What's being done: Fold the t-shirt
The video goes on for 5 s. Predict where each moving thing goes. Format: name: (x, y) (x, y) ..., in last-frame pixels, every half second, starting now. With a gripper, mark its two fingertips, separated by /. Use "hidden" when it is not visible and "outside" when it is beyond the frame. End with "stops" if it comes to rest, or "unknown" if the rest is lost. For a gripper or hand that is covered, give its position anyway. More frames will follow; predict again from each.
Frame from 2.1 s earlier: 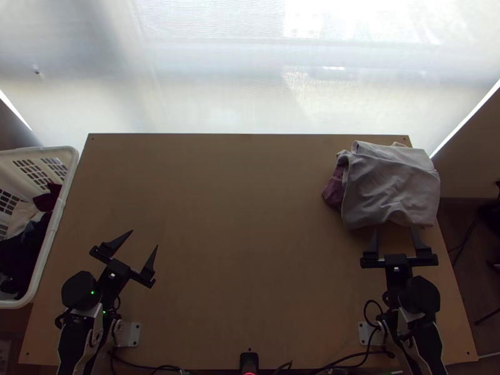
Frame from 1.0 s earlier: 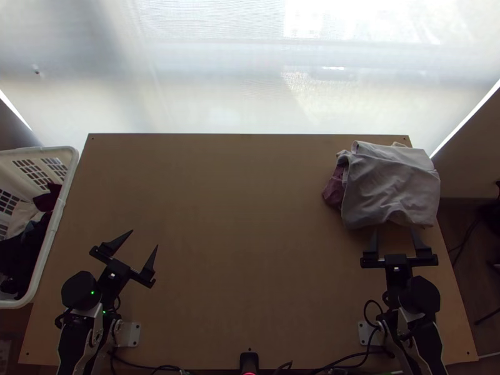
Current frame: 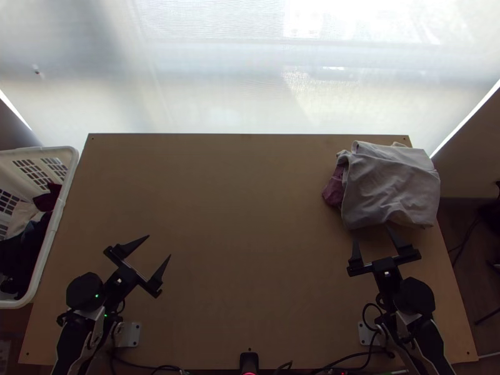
robot's left gripper: (152, 239)/(174, 259) (160, 242)/(180, 265) (107, 218)/(137, 228) (16, 221)/(52, 212) outside/(32, 231) (5, 243)/(35, 234) (14, 235)/(40, 229) (38, 229)/(52, 227) (32, 235)/(55, 230) (45, 236)/(47, 236) (36, 224)/(36, 224)
robot's right gripper: (351, 235)/(384, 224) (352, 234)/(384, 224) (381, 213)/(417, 209) (364, 182)/(401, 177) (310, 186)/(344, 173) (301, 189)/(335, 174) (303, 190)/(337, 173) (299, 187)/(332, 170) (300, 184)/(334, 168) stops

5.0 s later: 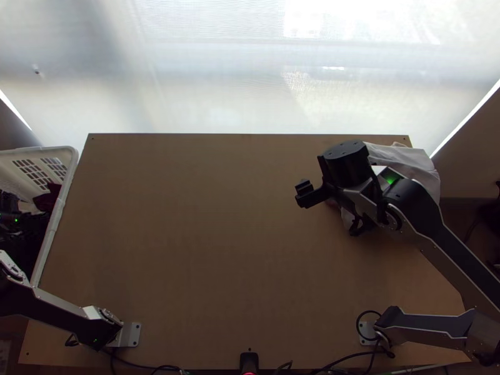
black t-shirt: (19, 250) (64, 228) (109, 205) (146, 220) (183, 234) (212, 245) (210, 243) stops
robot's left gripper: (36, 224)/(36, 224) (48, 180)/(48, 180) (160, 168)/(160, 168) (273, 205)/(273, 205) (310, 209)/(327, 245) (205, 195)/(223, 222) (150, 205)/(169, 225) (135, 204)/(155, 224) (125, 209)/(142, 229) (119, 206)/(134, 227) (125, 206)/(134, 230)
robot's right gripper: (299, 181)/(332, 165) (302, 179)/(336, 164) (322, 201)/(354, 188) (351, 218)/(385, 210) (366, 226)/(401, 222) (325, 236)/(354, 224) (293, 254)/(316, 237) (275, 258)/(295, 243) (273, 258)/(289, 246) (276, 256)/(291, 245) (277, 255)/(291, 245)

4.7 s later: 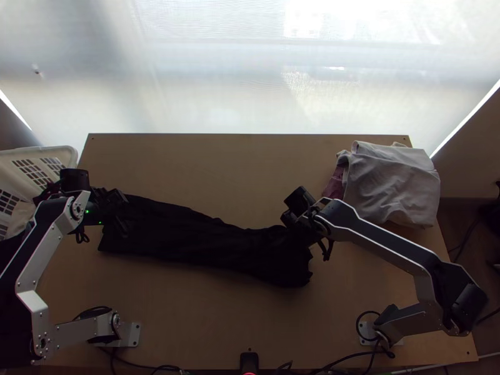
black t-shirt: (208, 241) (208, 241) (208, 241) (208, 241) (208, 240) (210, 236) (205, 204) (190, 191) (194, 206) (202, 225) (204, 240)
robot's left gripper: (121, 205)/(134, 227) (127, 205)/(133, 229) (127, 210)/(130, 231) (128, 216)/(129, 230) (128, 220)/(128, 220) (119, 197)/(119, 197) (67, 170)/(67, 170) (20, 167)/(20, 167) (9, 176)/(9, 176) (11, 194)/(11, 194) (20, 217)/(20, 217)
robot's right gripper: (277, 256)/(292, 245) (277, 255)/(291, 245) (276, 254)/(291, 244) (276, 254)/(290, 244) (277, 252)/(284, 247) (279, 238)/(279, 238) (299, 192)/(299, 192) (336, 164)/(336, 164) (380, 173)/(380, 173) (413, 203)/(413, 203) (415, 245)/(415, 245)

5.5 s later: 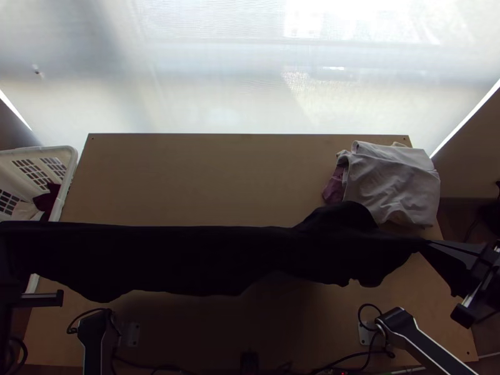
black t-shirt: (207, 255) (213, 239) (213, 222) (220, 212) (229, 216) (228, 229) (225, 241) (242, 254) (230, 249) (221, 233) (221, 209)
robot's left gripper: (2, 221)/(2, 221) outside outside (61, 146)/(61, 146) (95, 141)/(95, 141) (88, 179)/(88, 179) (67, 205)/(67, 205) (45, 236)/(45, 236) (68, 230)/(68, 230) (81, 184)/(81, 184) (91, 148)/(91, 148)
robot's right gripper: (410, 239)/(410, 239) (422, 216)/(422, 216) (397, 175)/(397, 175) (358, 156)/(358, 156) (326, 160)/(326, 160) (322, 202)/(322, 202) (362, 219)/(362, 219) (400, 228)/(400, 228) (384, 219)/(384, 219) (346, 184)/(346, 184) (334, 155)/(334, 155)

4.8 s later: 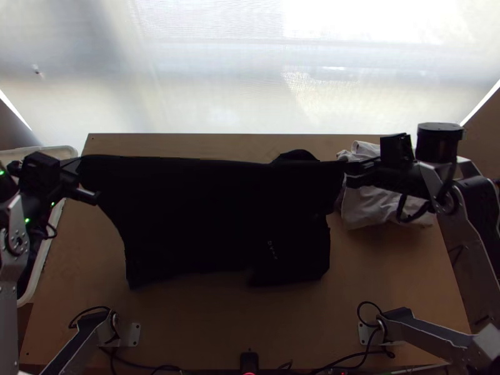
black t-shirt: (220, 214) (223, 201) (225, 198) (228, 195) (230, 194) (230, 198) (230, 202) (230, 205) (230, 208) stops
robot's left gripper: (85, 159)/(85, 159) (102, 137)/(102, 137) (122, 130)/(122, 130) (129, 120)/(129, 120) (140, 129)/(140, 129) (142, 138)/(142, 138) (143, 149)/(143, 149) (140, 157)/(140, 157) (136, 164)/(136, 164) (139, 174)/(139, 174) (142, 181)/(142, 181)
robot's right gripper: (338, 164)/(338, 164) (330, 145)/(330, 145) (329, 139)/(329, 139) (326, 129)/(326, 129) (318, 135)/(318, 135) (317, 140)/(317, 140) (316, 152)/(316, 152) (314, 164)/(314, 164) (313, 172)/(313, 172) (311, 183)/(311, 183) (311, 191)/(311, 191)

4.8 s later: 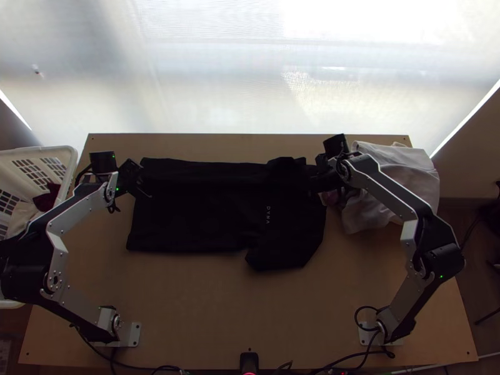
robot's left gripper: (141, 179)/(141, 179) (141, 180)/(147, 185) (132, 169)/(151, 185) (124, 157)/(145, 174) (122, 158)/(143, 174) (123, 162)/(144, 179) (127, 171)/(148, 189) (135, 200)/(151, 223) (140, 217)/(152, 243) (146, 214)/(157, 238) (151, 223)/(159, 249)
robot's right gripper: (311, 188)/(311, 188) (307, 191)/(312, 190) (295, 192)/(318, 185) (289, 182)/(312, 173) (283, 184)/(306, 175) (287, 177)/(307, 167) (286, 186)/(310, 174) (281, 228)/(302, 211) (288, 265)/(305, 243) (297, 268)/(313, 244) (302, 261)/(319, 237)

